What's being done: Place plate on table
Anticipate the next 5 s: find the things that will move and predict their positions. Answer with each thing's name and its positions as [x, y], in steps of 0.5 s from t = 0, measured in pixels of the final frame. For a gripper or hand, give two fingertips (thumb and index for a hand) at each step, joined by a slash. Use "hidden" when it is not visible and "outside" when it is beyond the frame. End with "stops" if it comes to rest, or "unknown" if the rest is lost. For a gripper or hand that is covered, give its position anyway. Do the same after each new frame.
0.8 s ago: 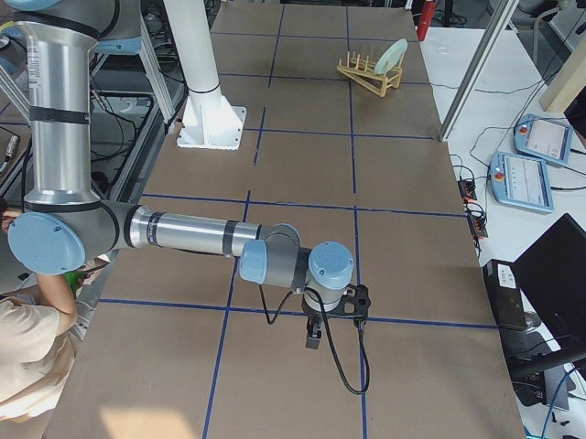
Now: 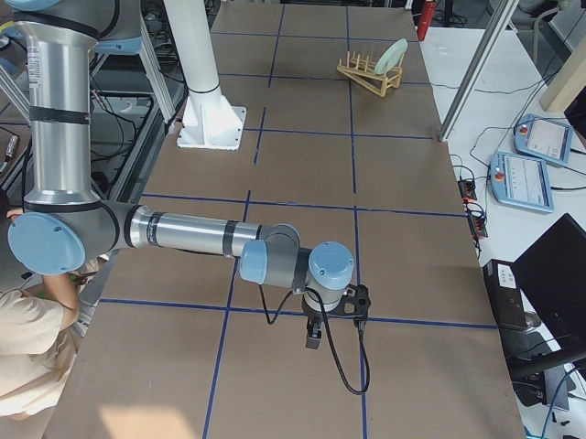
pale green plate: [391, 57] [391, 57] [391, 57] [391, 57] [391, 57] [391, 57] [391, 57] [391, 57] [393, 56] [390, 50] [385, 41]
right gripper: outside outside outside outside outside [386, 31]/[402, 15] [391, 36]/[406, 23] [395, 41]/[411, 30] [401, 39]/[408, 35] [402, 32]/[405, 32] [398, 24]/[401, 23]
hand on the right: [13, 223]/[7, 214] outside outside outside outside [81, 273]/[97, 263] [82, 273]/[98, 263] [84, 273]/[100, 263] stops

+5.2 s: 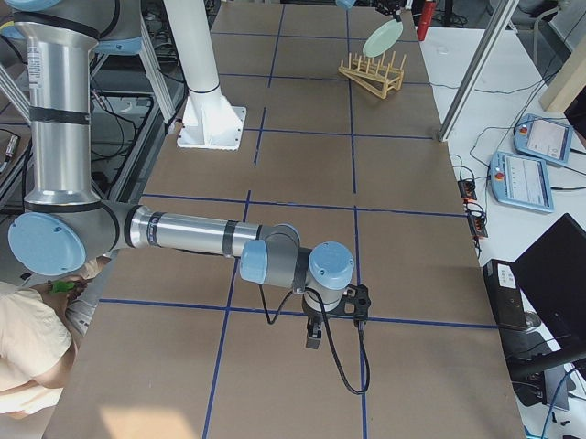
pale green plate: [383, 38] [356, 59] [329, 80] [310, 95] stops
right gripper: [397, 21]/[400, 20] [371, 53]/[373, 52] [344, 86]/[346, 83] [328, 101]/[330, 98] [340, 75]/[341, 72] [352, 49]/[353, 45] [360, 30]/[361, 26] outside outside outside outside
hand on the right: [85, 272]/[103, 261] [85, 273]/[104, 262] [84, 275]/[104, 263] [85, 275]/[105, 262] [87, 270]/[105, 259] [90, 265]/[106, 256] [93, 261]/[107, 253] [96, 260]/[110, 253] [99, 260]/[112, 252] [96, 260]/[110, 253] [93, 261]/[108, 254]

